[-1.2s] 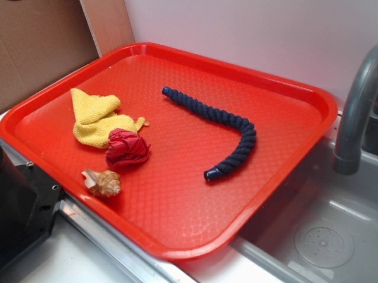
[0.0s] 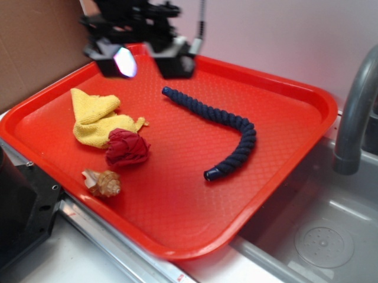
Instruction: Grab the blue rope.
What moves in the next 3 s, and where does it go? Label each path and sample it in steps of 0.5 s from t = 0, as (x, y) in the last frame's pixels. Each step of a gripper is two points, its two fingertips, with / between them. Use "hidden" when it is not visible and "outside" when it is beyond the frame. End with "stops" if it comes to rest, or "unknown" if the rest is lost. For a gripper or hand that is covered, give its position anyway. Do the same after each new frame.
blue rope: (228, 121) (228, 121) (228, 121) (228, 121) (227, 121) (195, 106) (144, 81)
black robot gripper: (119, 75)/(175, 76) (158, 99)/(213, 103) (196, 122)/(252, 129) (216, 134)/(272, 143) (223, 138)/(269, 147) (195, 113)/(228, 121) (146, 68)/(171, 78)

